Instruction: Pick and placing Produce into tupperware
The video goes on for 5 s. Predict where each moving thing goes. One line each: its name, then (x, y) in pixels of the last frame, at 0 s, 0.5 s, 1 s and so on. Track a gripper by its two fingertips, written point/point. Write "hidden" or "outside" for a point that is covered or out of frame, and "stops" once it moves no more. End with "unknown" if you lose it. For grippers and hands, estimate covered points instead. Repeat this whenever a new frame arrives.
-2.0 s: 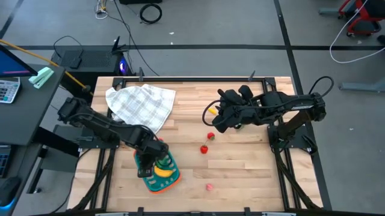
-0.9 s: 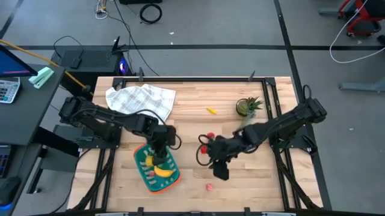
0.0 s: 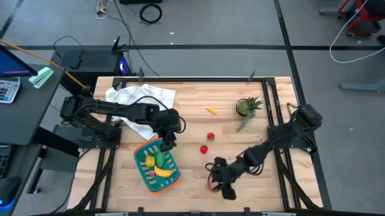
small pink toy fruit: (209, 187) hidden hidden hidden hidden hidden (165, 163) (165, 166) hidden (168, 166) (168, 166)
robot's left gripper: (176, 140)/(176, 146) (176, 139)/(176, 145) (176, 139)/(176, 145) (176, 139)/(176, 145) (174, 135)/(175, 140) (158, 89)/(162, 96) (144, 72)/(149, 78) (142, 69)/(148, 75) (142, 69)/(148, 75) (151, 74)/(156, 79) (179, 85)/(180, 92)
robot's right gripper: (213, 190)/(211, 183) (206, 191)/(204, 184) (210, 192)/(209, 185) (210, 189)/(210, 185) (205, 159)/(205, 158) (173, 140)/(173, 139) (165, 165)/(165, 164) (166, 167)/(166, 166) (167, 171)/(164, 165) (162, 145)/(161, 136) (208, 108)/(212, 102)

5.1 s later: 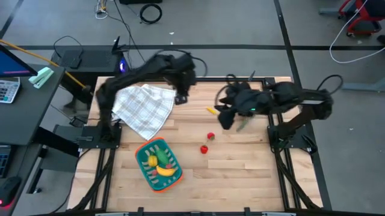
small yellow toy corn: (212, 110) (212, 110) (212, 110) hidden hidden hidden hidden hidden hidden (157, 144) (154, 164)
robot's left gripper: (187, 89)/(188, 96) (202, 105)/(201, 111) (212, 108)/(211, 113) (213, 109)/(212, 115) (211, 107)/(211, 112) (212, 111)/(212, 116) (210, 113)/(210, 116) (203, 113)/(203, 113) (186, 129)/(186, 129) (160, 143)/(160, 143) (161, 163)/(162, 165)

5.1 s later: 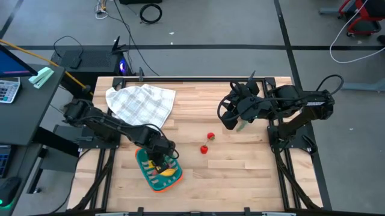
robot's left gripper: (159, 163)/(160, 165) (159, 159)/(162, 163) (177, 148)/(178, 152) (184, 135)/(184, 139) (185, 133)/(185, 137) (184, 132)/(185, 136) (185, 127)/(185, 130) (186, 121)/(186, 124) (186, 118)/(187, 122) (185, 120)/(187, 125) (185, 121)/(187, 127)
robot's right gripper: (221, 103)/(225, 98) (220, 106)/(224, 101) (213, 131)/(214, 125) (212, 142)/(215, 137) (209, 141)/(213, 138) (211, 143)/(214, 139) (209, 142)/(211, 138) (209, 142)/(211, 138) (209, 142)/(212, 138) (211, 143)/(213, 137) (214, 146)/(216, 138)

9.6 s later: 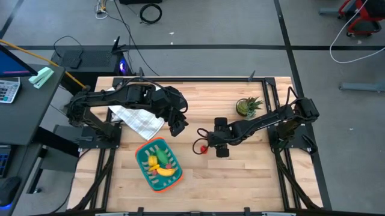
red toy strawberry: hidden hidden hidden hidden hidden hidden hidden (209, 137) (199, 137) (181, 153) (163, 179)
robot's left gripper: (185, 118)/(188, 124) (185, 118)/(188, 124) (185, 118)/(188, 124) (186, 118)/(188, 124) (186, 118)/(188, 124) (186, 118)/(188, 124) (186, 118)/(188, 124) (186, 118)/(188, 124) (186, 118)/(188, 124) (170, 127)/(172, 132) (165, 130)/(168, 136)
robot's right gripper: (215, 142)/(214, 133) (213, 138)/(213, 130) (212, 138)/(212, 130) (212, 138)/(212, 130) (217, 139)/(217, 131) (214, 138)/(215, 130) (214, 135)/(214, 133) (214, 134)/(214, 134) (209, 134)/(209, 134) (191, 155)/(191, 155) (168, 175)/(168, 175)

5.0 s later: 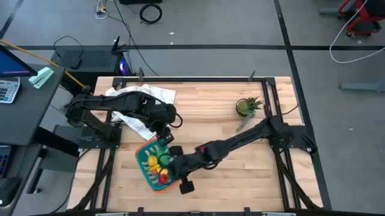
robot's left gripper: (165, 130)/(168, 136) (165, 130)/(168, 135) (166, 130)/(169, 135) (170, 130)/(173, 136) (194, 138)/(199, 143) (203, 141)/(207, 145) (204, 139)/(208, 143) (204, 141)/(209, 144) (205, 140)/(209, 143) (206, 142)/(209, 144) (207, 144)/(208, 144)
robot's right gripper: (168, 175)/(168, 175) (171, 177)/(171, 177) (170, 178)/(169, 175) (191, 166)/(190, 162) (238, 135)/(239, 131) (248, 132)/(249, 127) stops

